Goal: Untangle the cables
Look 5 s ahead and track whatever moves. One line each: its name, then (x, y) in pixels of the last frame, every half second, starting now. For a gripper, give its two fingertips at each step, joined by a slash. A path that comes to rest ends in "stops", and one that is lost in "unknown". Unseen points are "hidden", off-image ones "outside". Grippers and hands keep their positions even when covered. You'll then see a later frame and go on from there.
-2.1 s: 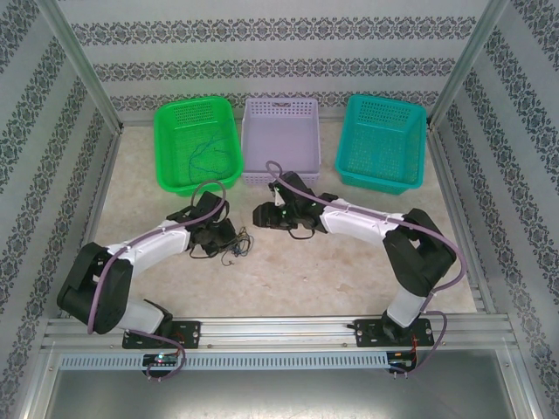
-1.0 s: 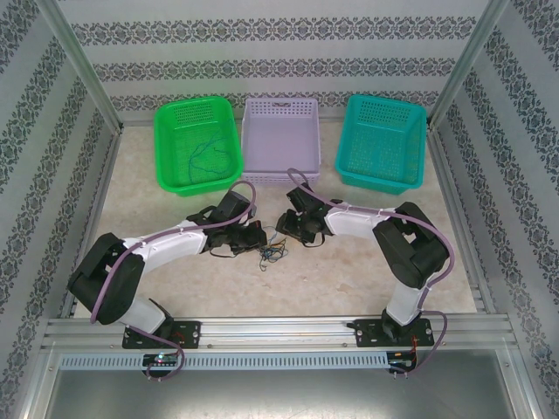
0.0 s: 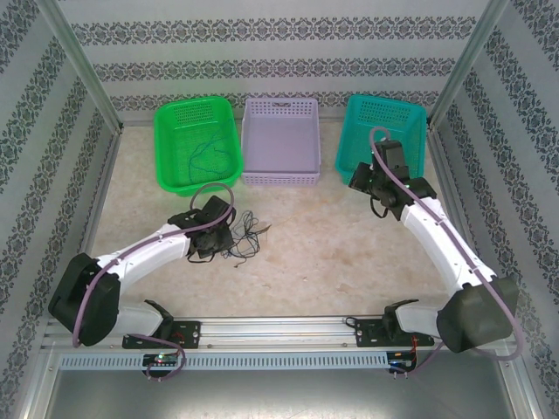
yellow cable: (284, 220) (353, 182) (356, 172) (361, 161) (373, 138) (382, 144) (376, 160) stops
blue cable: (244, 237) (232, 239) (228, 239) (227, 238) (227, 238) (227, 238) (227, 238) (227, 238) (227, 238) (227, 238) (246, 233)
black cable: (243, 240) (230, 242) (226, 242) (224, 242) (224, 242) (224, 242) (224, 242) (224, 242) (224, 242) (224, 242) (243, 240)
robot's left gripper: (221, 243)/(222, 243) (213, 240)/(214, 240) (212, 220)/(233, 211) (223, 195)/(242, 186) (247, 160)/(264, 155) (256, 104)/(275, 105) (265, 114)/(284, 115) (256, 137)/(276, 133) (213, 214)/(231, 204) (210, 258)/(229, 245) (228, 250)/(228, 250)
robot's right gripper: (361, 176)/(362, 176) (387, 159)/(387, 160) (389, 141)/(390, 141) (396, 114)/(396, 114) (411, 85)/(411, 85) (411, 93)/(411, 94) (398, 107)/(411, 112) (402, 99)/(416, 107) (335, 141)/(352, 146) (262, 223)/(274, 226) (259, 234)/(270, 239)

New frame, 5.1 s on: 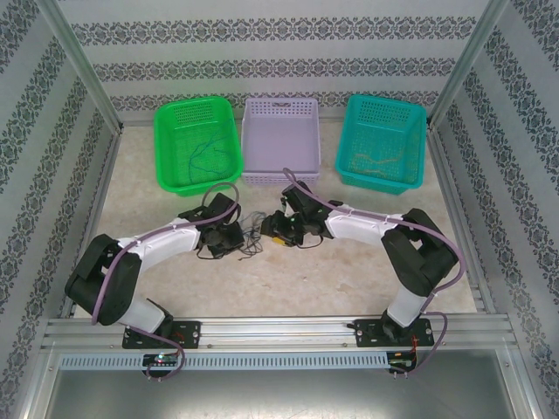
blue cable: (251, 232) (270, 232) (273, 230) (276, 229) (277, 229) (278, 231) (269, 230) (260, 229) (265, 225) (269, 220) (293, 208)
black cable: (247, 239) (264, 240) (265, 240) (266, 240) (261, 239) (252, 238) (248, 240) (246, 242) (248, 241) (244, 241) (235, 241)
robot's left gripper: (238, 246)/(238, 246) (256, 242)/(257, 242) (260, 244)/(260, 244) (256, 244)/(256, 244) (243, 239)/(243, 239) (239, 234)/(239, 234) (222, 245)/(229, 244) (232, 246)/(250, 235) (251, 260)/(263, 241) (234, 251)/(236, 249) (213, 249)/(213, 248)
robot's right gripper: (263, 233)/(273, 239) (283, 225)/(292, 231) (289, 227)/(293, 230) (292, 223)/(292, 223) (324, 210)/(325, 211) (346, 198)/(346, 198) (344, 196)/(345, 196) (289, 220)/(303, 227) (290, 219)/(297, 225) (294, 211)/(294, 212) (349, 180)/(350, 181)

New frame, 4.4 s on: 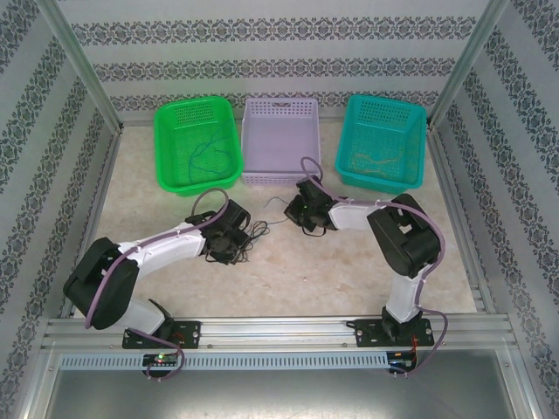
blue cable: (265, 222) (289, 211) (312, 200) (336, 189) (377, 195) (319, 193) (282, 203) (269, 209) (269, 209) (267, 213) (265, 215)
black cable: (246, 241) (237, 241) (228, 240) (218, 240) (215, 237) stops
robot's left gripper: (239, 255)/(244, 247) (215, 248)/(215, 248) (213, 249)/(213, 248) (210, 247)/(210, 247) (205, 247)/(216, 239) (221, 173)/(235, 153) (260, 165)/(263, 137) (257, 168)/(255, 140) (242, 164)/(239, 136) (258, 171)/(257, 157) (254, 168)/(254, 166)
robot's right gripper: (290, 214)/(290, 214) (336, 183)/(336, 183) (369, 168)/(369, 168) (410, 147)/(411, 148) (405, 133)/(406, 133) (349, 127)/(350, 127) (286, 154)/(286, 154) (280, 161)/(280, 160) (282, 159)/(282, 159) (269, 169)/(270, 169) (266, 177)/(266, 176)

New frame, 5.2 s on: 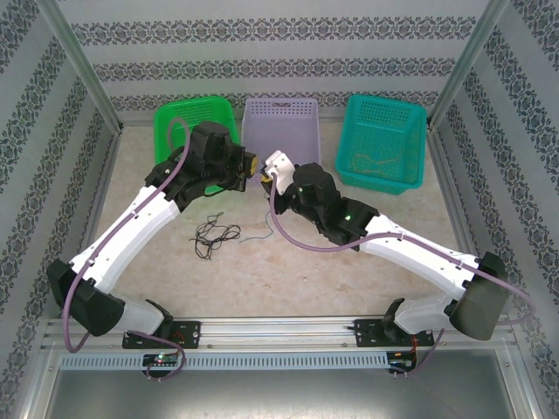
blue cable: (265, 216) (237, 162) (210, 109) (190, 79) (199, 134) (205, 150) stops
black cable: (215, 235) (215, 235) (215, 235) (215, 235) (215, 235) (215, 235) (215, 235) (215, 235) (215, 235) (216, 235) (255, 244)
robot's left gripper: (254, 161)/(254, 161) (252, 91)/(252, 91) (201, 20)/(201, 20) outside (183, 57)/(183, 57) (188, 100)/(188, 100) (181, 113)/(196, 102) (171, 127)/(185, 112) (193, 260)/(206, 245) (206, 248)/(210, 243) (246, 246)/(247, 246)
robot's right gripper: (265, 177)/(266, 176) (296, 157)/(314, 150) (307, 167)/(324, 163) (303, 171)/(320, 167) (299, 173)/(316, 170) (300, 179)/(316, 176) (306, 180)/(322, 178) (297, 182)/(312, 179) (275, 218)/(287, 216) (266, 229)/(277, 229) (272, 222)/(283, 225)

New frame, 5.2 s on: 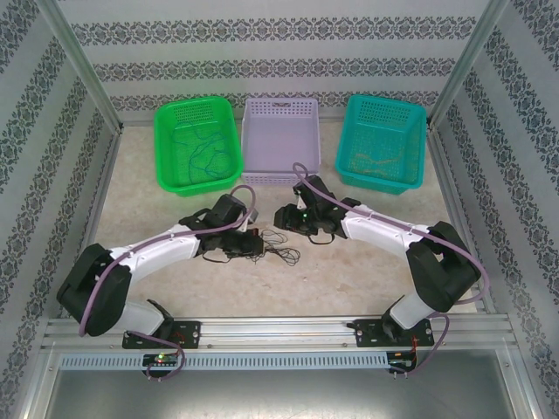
black cable: (273, 249) (265, 254) (249, 254) (245, 255) (260, 234) (278, 207) (291, 191) (244, 219) (216, 238) (212, 245) (214, 247)
robot's left gripper: (262, 250)/(263, 250) (252, 255)/(253, 255) (234, 256)/(234, 256) (231, 256)/(232, 256) (230, 256)/(230, 256) (241, 223)/(241, 223) (281, 190)/(282, 190) (234, 227)/(234, 227) (207, 249)/(207, 249) (202, 263)/(202, 262) (206, 259)/(207, 259)
robot's right gripper: (277, 223)/(288, 226) (285, 232)/(297, 235) (249, 230)/(261, 228) (235, 240)/(247, 236) (234, 242)/(242, 239) (282, 217)/(290, 216) (339, 212)/(348, 214) (308, 231)/(318, 232) (258, 225)/(268, 224) (232, 219)/(242, 217) (221, 229)/(231, 226)

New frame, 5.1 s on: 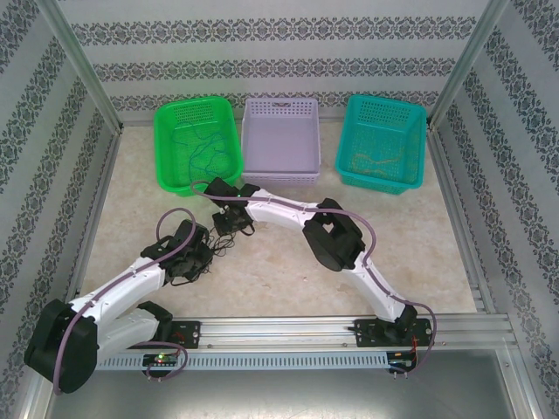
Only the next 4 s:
black cable: (215, 247) (215, 250) (222, 244) (229, 238) (236, 232) (267, 227) (280, 226) (270, 228) (256, 223)
robot's left gripper: (206, 260)/(206, 259) (204, 261)/(204, 260) (204, 253)/(205, 251) (206, 241)/(207, 240) (190, 251)/(198, 246) (192, 236)/(192, 236) (230, 240)/(246, 234) (241, 250)/(256, 251) (218, 244)/(218, 244)
robot's right gripper: (224, 229)/(232, 226) (246, 219)/(246, 219) (299, 189)/(300, 189) (325, 172)/(325, 172) (337, 166)/(338, 166) (361, 162)/(362, 162) (367, 165)/(368, 166) (367, 166)/(367, 166) (382, 157)/(383, 157)

